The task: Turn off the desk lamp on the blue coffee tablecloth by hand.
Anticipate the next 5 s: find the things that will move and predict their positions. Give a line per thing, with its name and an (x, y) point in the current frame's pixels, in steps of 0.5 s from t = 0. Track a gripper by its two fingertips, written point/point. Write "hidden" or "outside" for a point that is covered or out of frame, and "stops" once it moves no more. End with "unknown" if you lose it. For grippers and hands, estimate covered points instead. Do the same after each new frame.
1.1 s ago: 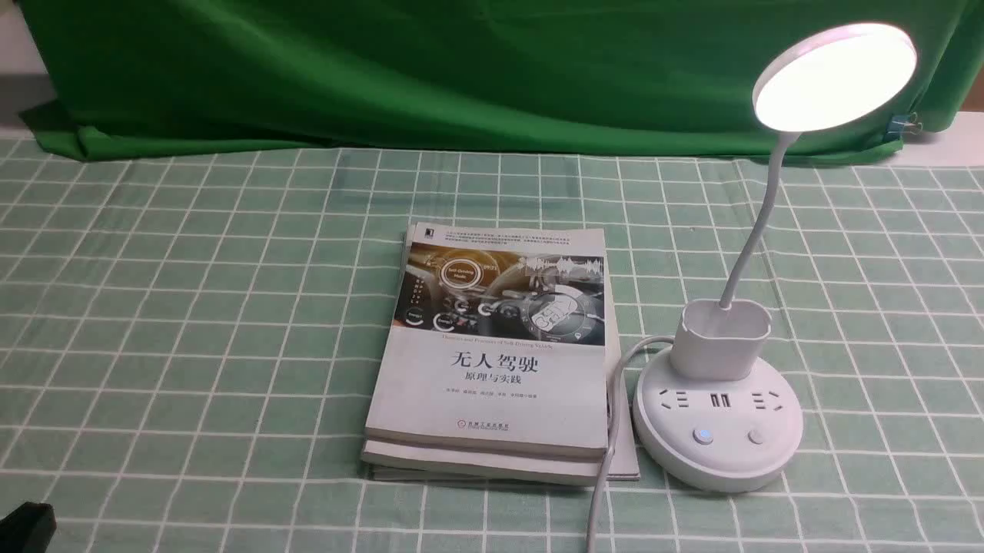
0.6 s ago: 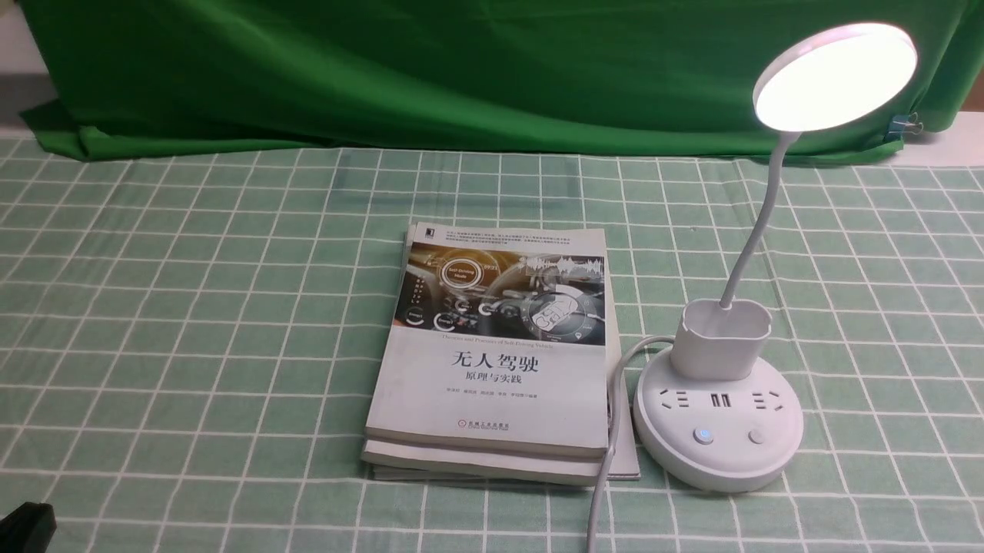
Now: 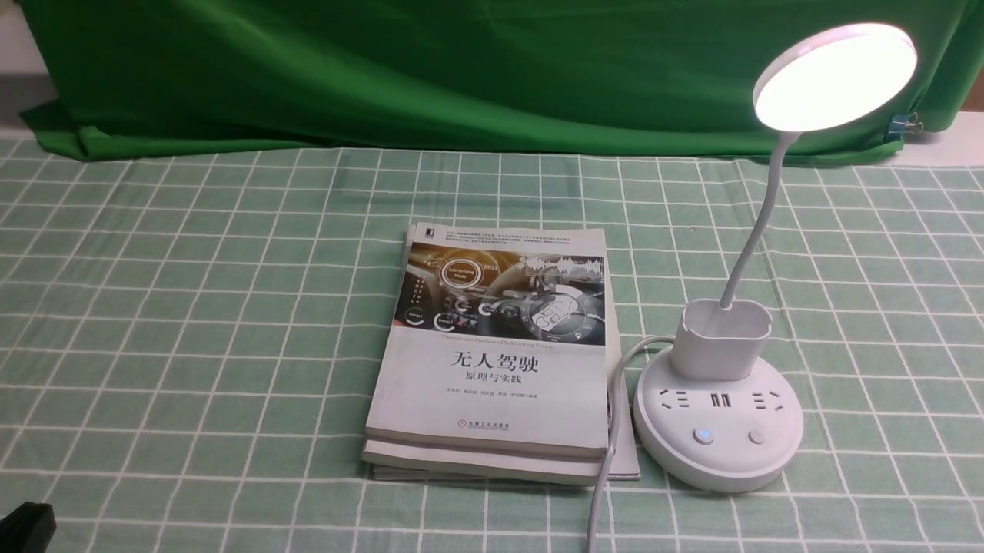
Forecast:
robot's right gripper: outside outside outside (846, 448)/(850, 447) (766, 431)/(770, 430) (760, 410)/(763, 409) (757, 416)/(761, 415) (760, 412)/(764, 411) (758, 406)/(762, 405) (845, 376)/(850, 375) (941, 442)/(951, 439)

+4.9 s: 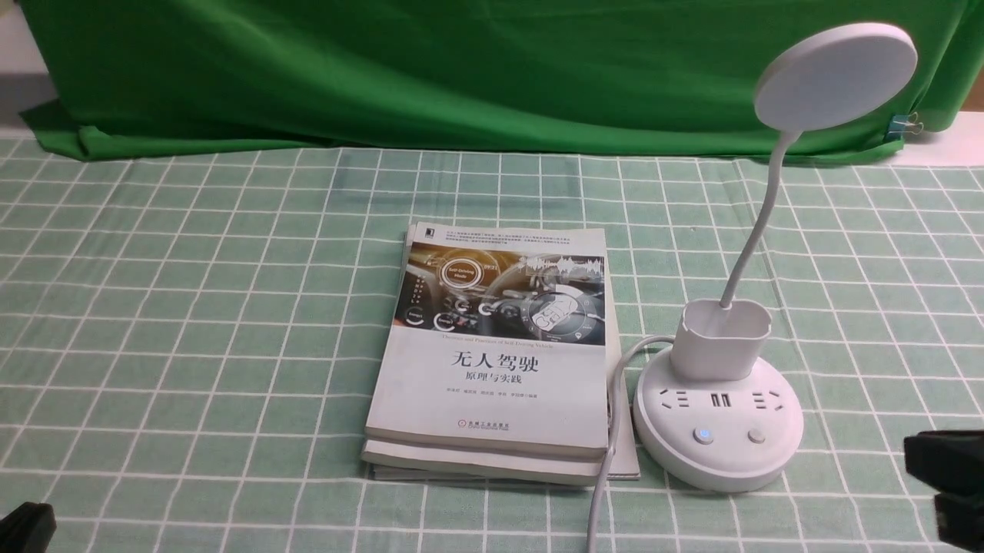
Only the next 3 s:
robot's right gripper: (934, 448)/(943, 445) outside outside outside outside outside outside

